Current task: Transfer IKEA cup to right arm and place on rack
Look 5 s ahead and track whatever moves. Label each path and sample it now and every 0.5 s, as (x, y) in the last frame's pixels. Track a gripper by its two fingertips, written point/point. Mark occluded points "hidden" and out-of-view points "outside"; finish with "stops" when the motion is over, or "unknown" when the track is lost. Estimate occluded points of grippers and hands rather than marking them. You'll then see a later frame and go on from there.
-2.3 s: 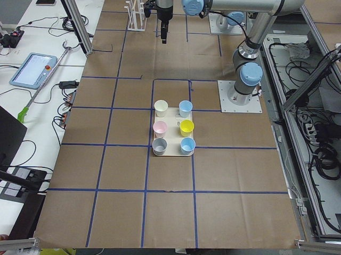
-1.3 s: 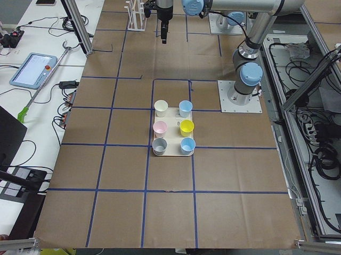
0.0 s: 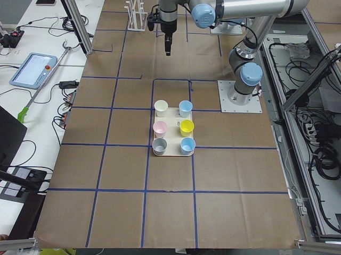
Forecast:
cream white cup: (161, 108) (161, 108) (161, 108) (161, 108) (161, 108) (161, 108) (161, 108) (160, 110) (159, 109) (156, 101) (152, 83)
robot's left gripper: (168, 56)/(169, 45) (167, 77)/(168, 64) (166, 90)/(166, 77) (165, 100)/(165, 88) (164, 109)/(164, 97) (164, 110)/(164, 98) (162, 111)/(163, 99) (161, 108)/(161, 103) (159, 104)/(159, 104) (157, 97)/(157, 97) (152, 76)/(152, 75)

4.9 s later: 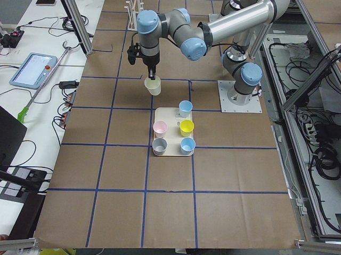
cream white cup: (153, 86) (146, 64) (142, 52) (139, 41) (139, 33) (143, 28) (146, 23) (146, 22) stops
robot's left gripper: (153, 79)/(153, 78) (147, 57)/(147, 57) (136, 45)/(136, 44) (137, 35)/(137, 35) (149, 30)/(149, 30) (154, 26)/(155, 25) (152, 19)/(153, 19) (152, 19)/(152, 18) (152, 19)/(152, 18) (151, 18)/(152, 18) (153, 16)/(154, 16)
robot's right gripper: outside outside outside outside outside outside/(155, 5) outside/(154, 10) outside/(151, 9) (146, 5)/(154, 17) (147, 9)/(156, 21) (147, 10)/(155, 22)

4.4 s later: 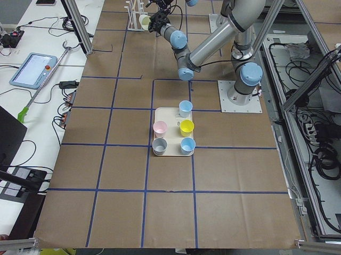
cream white cup: (145, 22) (146, 20) (147, 19) (148, 19) (148, 19) (148, 19) (148, 18) (148, 18) (148, 17) (148, 17) (144, 13)
robot's left gripper: (151, 19)/(151, 18) (153, 16)/(153, 16) (153, 16)/(154, 15) (153, 15)/(154, 15) (153, 15)/(154, 15) (153, 15)/(154, 14) (153, 15)/(154, 14) (153, 15)/(154, 14) (150, 17)/(157, 11) (145, 21)/(155, 13) (140, 29)/(150, 18)
robot's right gripper: (147, 9)/(155, 20) (147, 10)/(156, 21) (146, 12)/(155, 23) (143, 13)/(152, 24) (142, 14)/(151, 25) (142, 14)/(150, 24) (141, 13)/(149, 23) (141, 14)/(148, 23) (141, 14)/(148, 23) (141, 14)/(148, 23) (139, 12)/(146, 21)

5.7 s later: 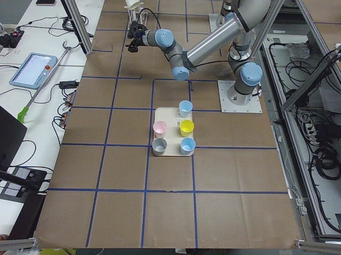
cream white cup: (132, 2) hidden hidden hidden (122, 2) (124, 4) (126, 8) (128, 11) stops
robot's left gripper: (127, 45)/(132, 31) (130, 55)/(131, 42) (145, 51)/(145, 40) (158, 45)/(158, 34) (163, 45)/(164, 34) (172, 56)/(173, 45) (181, 76)/(182, 63) (184, 84)/(185, 71) (186, 94)/(186, 81) (188, 101)/(187, 89) (189, 105)/(187, 93)
robot's right gripper: outside/(130, 2) outside outside outside outside (120, 2)/outside (121, 4)/outside (122, 4)/outside (122, 2)/outside outside outside

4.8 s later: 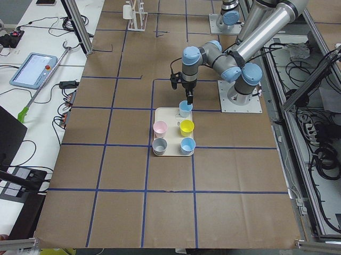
light blue cup: (185, 108) (185, 108) (185, 108) (183, 108) (181, 108) (168, 97) (151, 80) (136, 63) (127, 46) (128, 38) (131, 31)
robot's left gripper: (189, 104)/(187, 92) (188, 107)/(186, 95) (188, 108)/(186, 97) (187, 108)/(187, 102) (183, 105)/(183, 105) (173, 95)/(173, 95) (155, 77)/(155, 76) (137, 57)/(137, 57) (131, 43)/(131, 42) (133, 33)/(133, 33) (139, 24)/(139, 24)
robot's right gripper: outside outside outside/(128, 1) outside/(131, 6) outside/(131, 7) outside/(130, 8) outside/(130, 8) outside/(130, 10) outside/(130, 11) outside/(139, 9) outside/(146, 7)

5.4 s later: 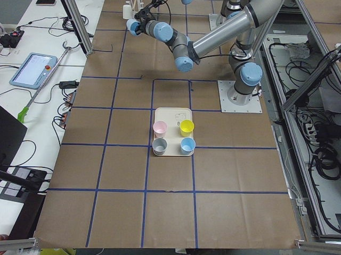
light blue cup: (133, 27) (135, 22) (138, 18) (139, 16) stops
robot's left gripper: (140, 24)/(140, 24) (139, 18)/(140, 18) (143, 15)/(143, 14) (145, 13)/(146, 13) stops
robot's right gripper: outside/(147, 7) outside/(147, 8) outside/(147, 10) (141, 3)/(147, 15) (139, 5)/(146, 16) (138, 6)/(144, 18) (135, 8)/(141, 20) stops

